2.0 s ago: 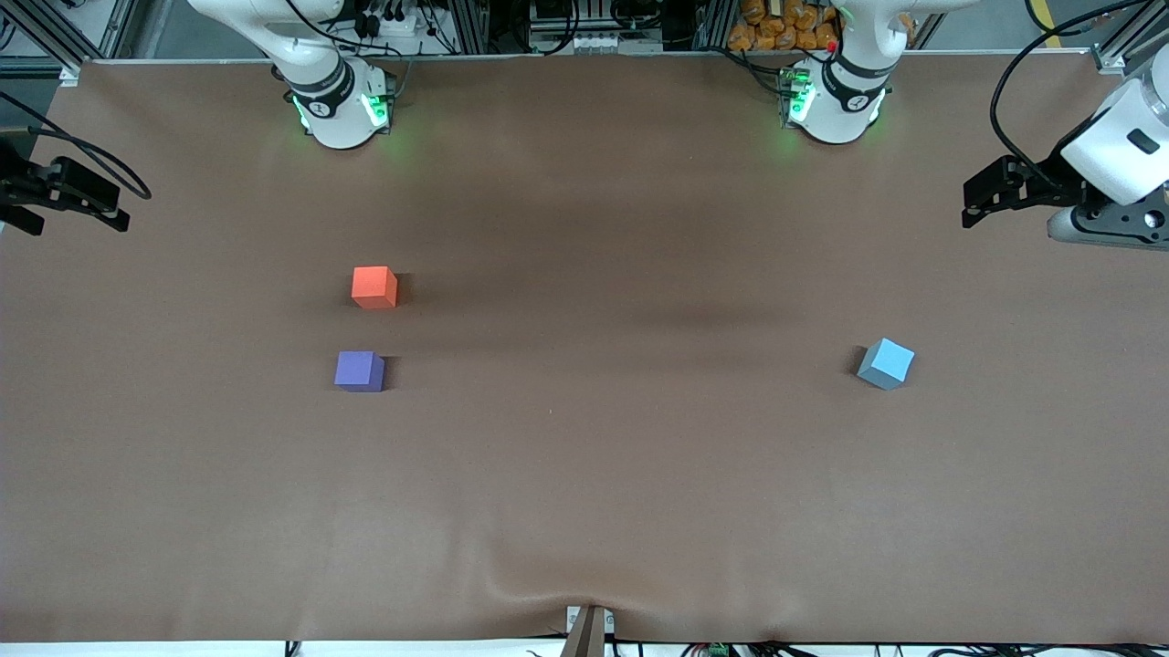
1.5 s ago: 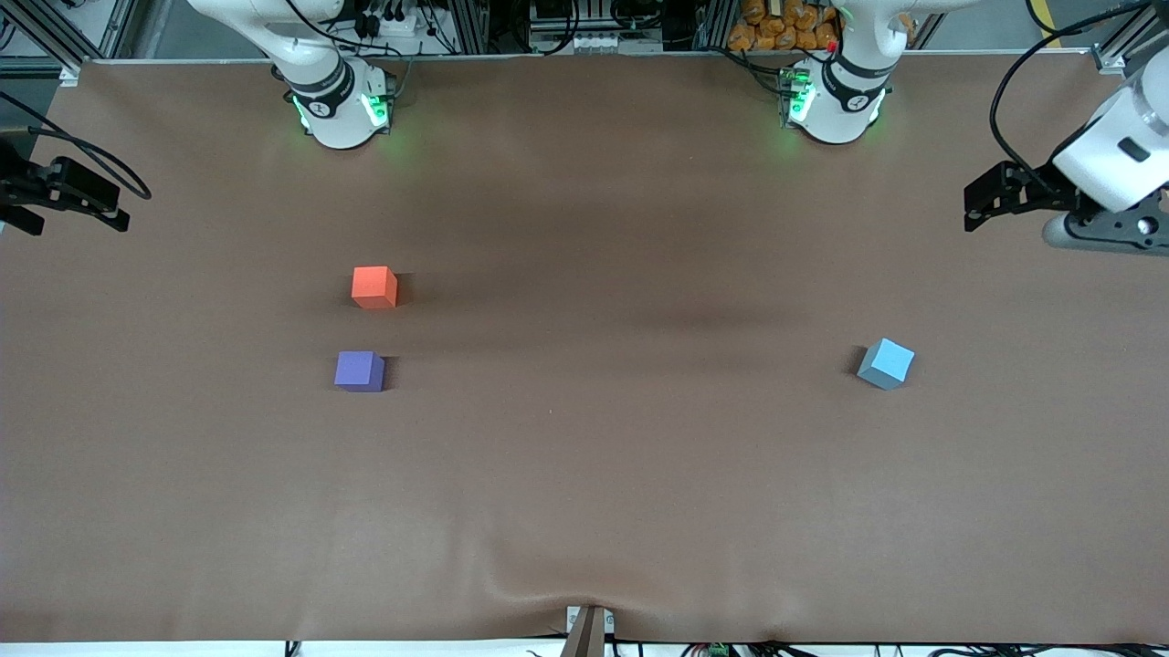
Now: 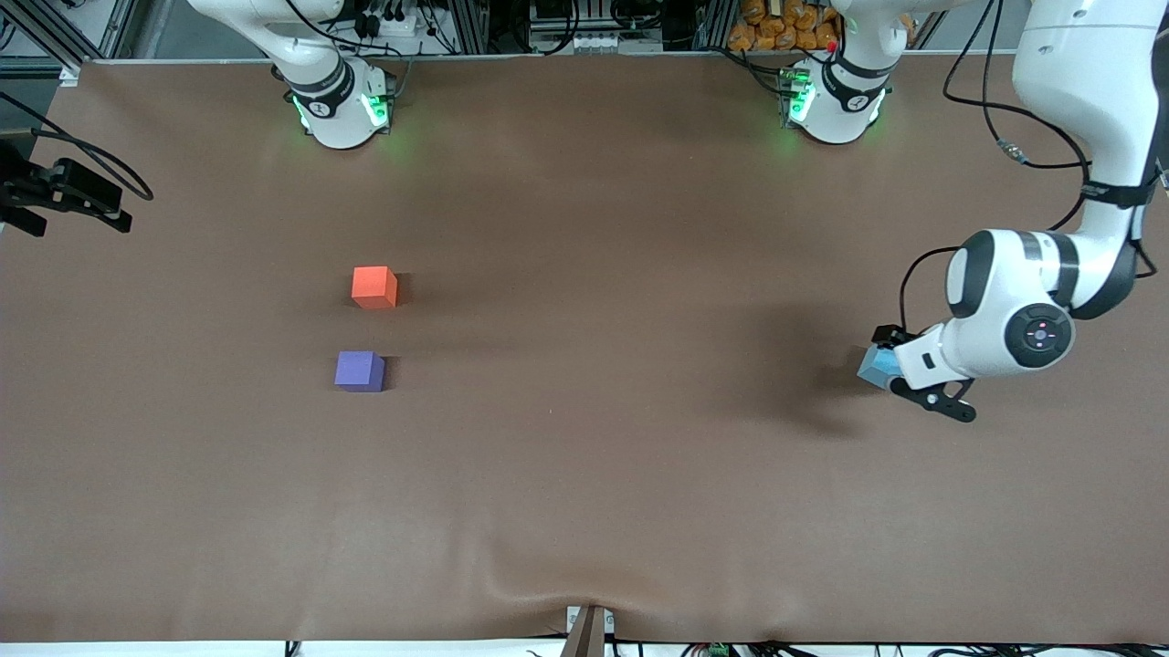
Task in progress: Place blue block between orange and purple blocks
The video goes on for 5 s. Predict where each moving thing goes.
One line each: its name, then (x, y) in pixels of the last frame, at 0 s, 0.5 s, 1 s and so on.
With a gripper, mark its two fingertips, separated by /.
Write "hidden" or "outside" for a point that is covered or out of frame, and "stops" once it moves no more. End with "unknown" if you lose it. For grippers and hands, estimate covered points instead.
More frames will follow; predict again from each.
blue block: (886, 363) (886, 363) (886, 363) hidden hidden hidden hidden (559, 299) stops
robot's left gripper: (881, 344)/(930, 364) (864, 345)/(909, 366) (867, 358)/(895, 371) (795, 370)/(824, 379) (633, 336)/(662, 341) (554, 293)/(581, 297) (536, 311)/(584, 316) (671, 374)/(732, 376) (854, 366)/(924, 364) (939, 289)/(1013, 290) (974, 247)/(1050, 250)
robot's right gripper: (48, 230)/(127, 226) (50, 230)/(129, 226) (50, 230)/(129, 226) (50, 230)/(129, 226) (64, 245)/(140, 241) (119, 271)/(187, 265) (193, 289)/(249, 280) (337, 276)/(395, 278) (499, 279)/(551, 283) (527, 295)/(575, 298) (537, 297)/(578, 300)

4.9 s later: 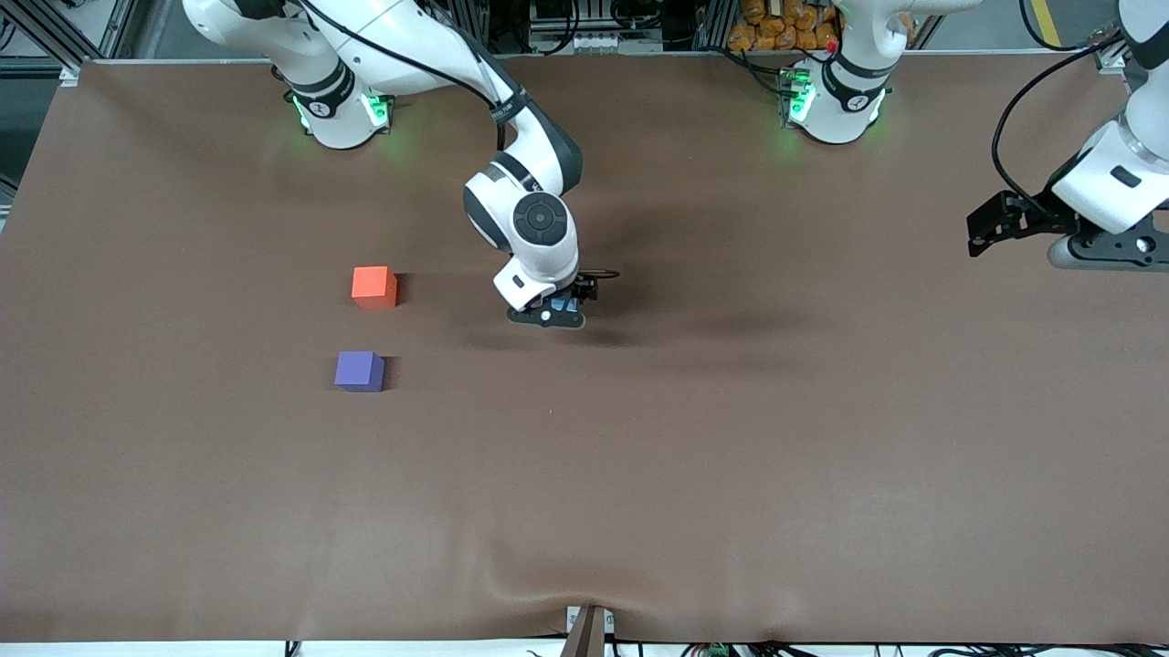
blue block: (559, 299) (546, 307) (451, 318) (356, 328) (353, 328) (359, 330) (365, 327) stops
robot's left gripper: (973, 251)/(1049, 254) (971, 231)/(1048, 234) (981, 213)/(1059, 214) (979, 213)/(1056, 213) (982, 214)/(1060, 214) (982, 220)/(1060, 220) stops
robot's right gripper: (535, 296)/(580, 300) (528, 302)/(556, 306) (400, 306)/(430, 311) (338, 328)/(365, 330) (331, 329)/(357, 330) (340, 329)/(365, 330) (348, 326)/(373, 327) (351, 327)/(380, 327) (312, 325)/(364, 325) (195, 323)/(262, 326) (54, 261)/(128, 269)

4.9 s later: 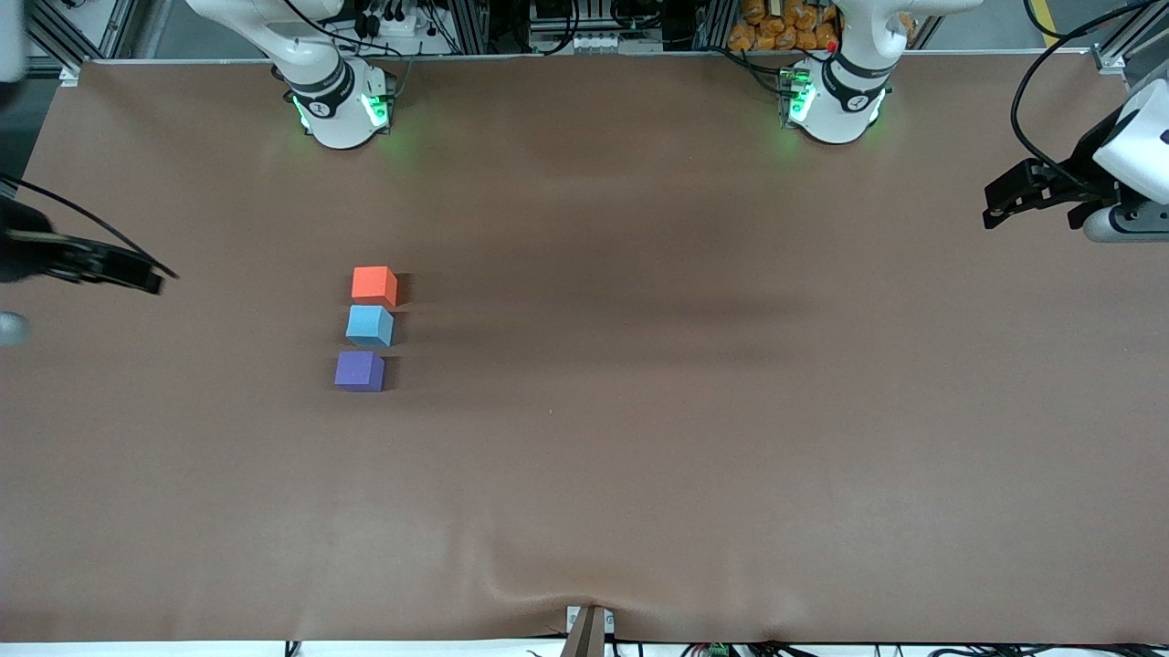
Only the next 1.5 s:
robot's right gripper: (86, 276)/(158, 285) (43, 223)/(122, 227) (85, 207)/(161, 208) (80, 211)/(158, 208)

